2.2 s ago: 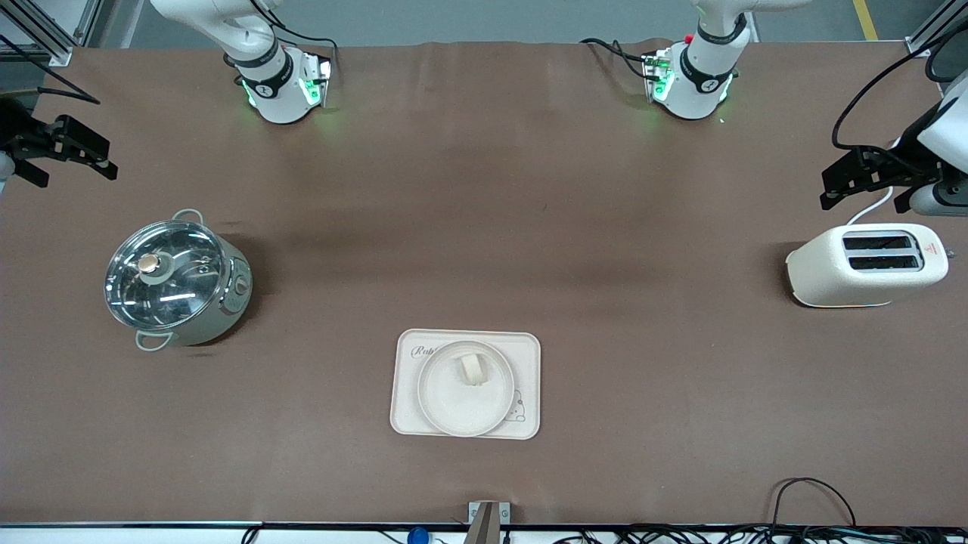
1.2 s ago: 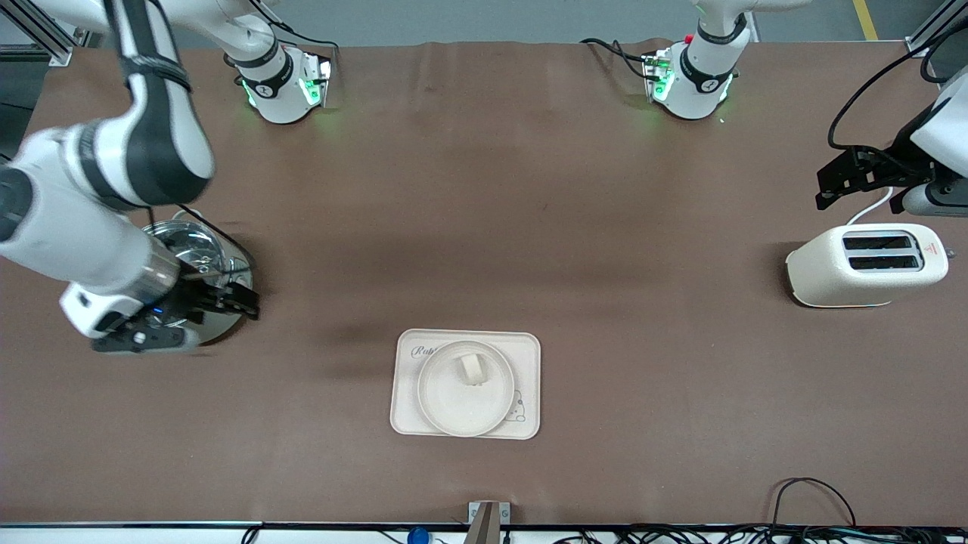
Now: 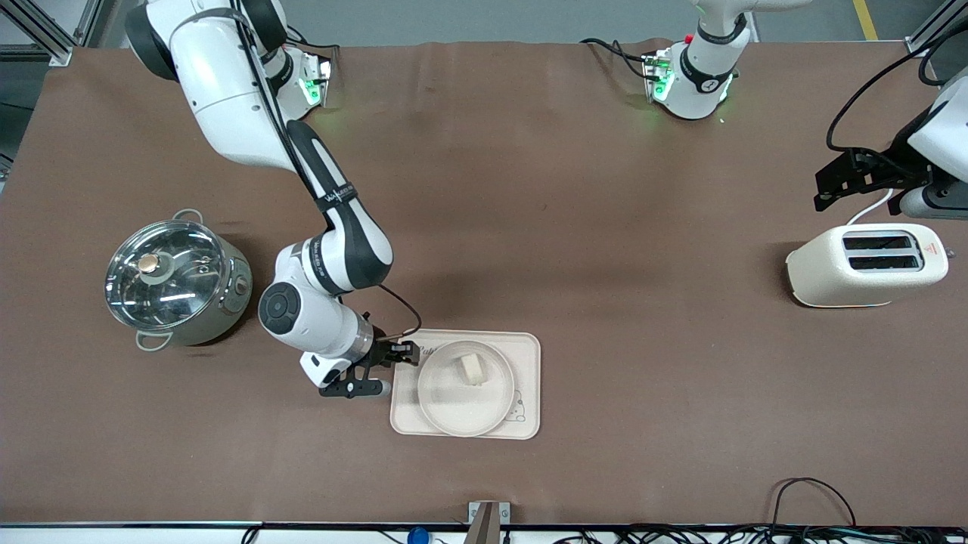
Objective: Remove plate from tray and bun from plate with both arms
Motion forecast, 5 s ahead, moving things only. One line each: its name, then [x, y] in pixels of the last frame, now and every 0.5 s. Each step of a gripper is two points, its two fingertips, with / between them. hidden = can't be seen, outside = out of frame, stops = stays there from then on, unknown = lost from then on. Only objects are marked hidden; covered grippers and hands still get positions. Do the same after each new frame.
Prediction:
round white plate: [466, 388] [466, 388] [466, 388] [466, 388] [466, 388] [465, 379] [470, 337] [485, 287] [499, 277] [492, 277] [487, 279]
small pale bun: [472, 369] [472, 369] [472, 369] [472, 369] [465, 371] [436, 373] [436, 339] [451, 296] [470, 286] [462, 283] [458, 283]
robot's right gripper: [389, 363]/[415, 362] [409, 372]/[427, 372] [415, 378]/[429, 379] [418, 378]/[426, 379] [422, 378]/[424, 378] [418, 380]/[419, 380] [415, 341]/[417, 341] [448, 285]/[449, 284] [457, 286]/[459, 286] [451, 287]/[452, 287] [426, 294]/[445, 290]

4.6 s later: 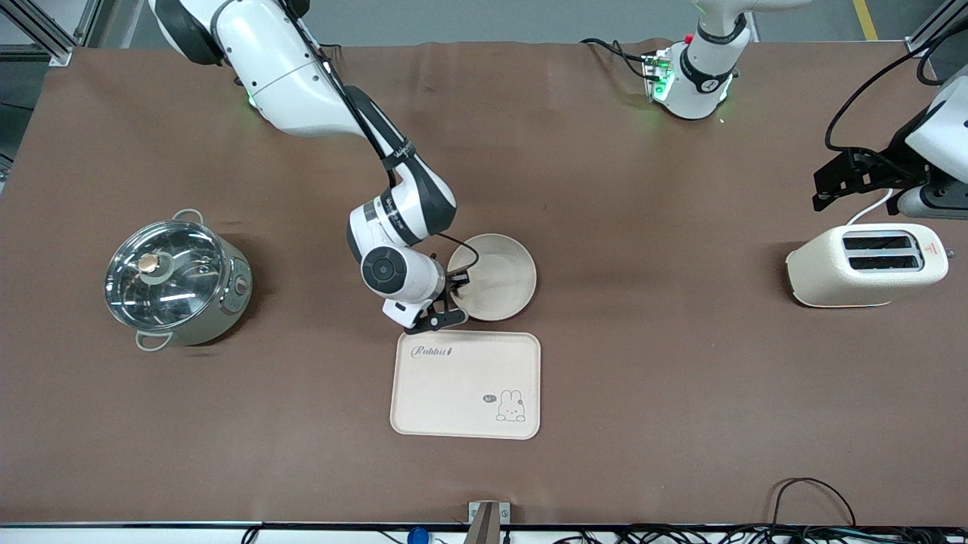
small pale bun: [461, 283] [458, 283] [458, 283] [458, 283] hidden [458, 283] [457, 290] hidden hidden [679, 331] [684, 336]
robot's left gripper: [818, 206]/[887, 210] [818, 206]/[887, 210] [752, 207]/[815, 206] [516, 283]/[561, 269] [453, 291]/[490, 277] [434, 287]/[469, 275] [443, 290]/[462, 284] [457, 295]/[460, 293] [568, 304]/[571, 304] [677, 326]/[681, 326] [665, 330]/[691, 331]
robot's right gripper: [449, 288]/[451, 287] [422, 295]/[444, 290] [333, 301]/[378, 296] [186, 281]/[242, 282] [112, 237]/[172, 235] [58, 192]/[118, 188] [34, 185]/[97, 181] [37, 182]/[100, 179] [62, 193]/[122, 188] [45, 189]/[110, 184] [32, 187]/[97, 184]

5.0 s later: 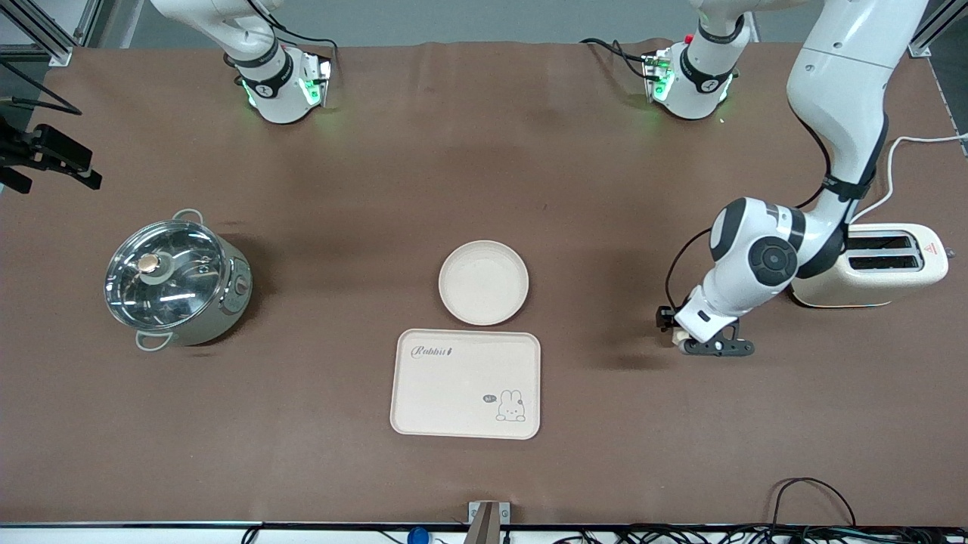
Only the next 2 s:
robot's left gripper: [664, 329]/[688, 329] [691, 339]/[738, 341] [754, 275]/[816, 273] [812, 205]/[879, 201] [819, 202]/[886, 202]

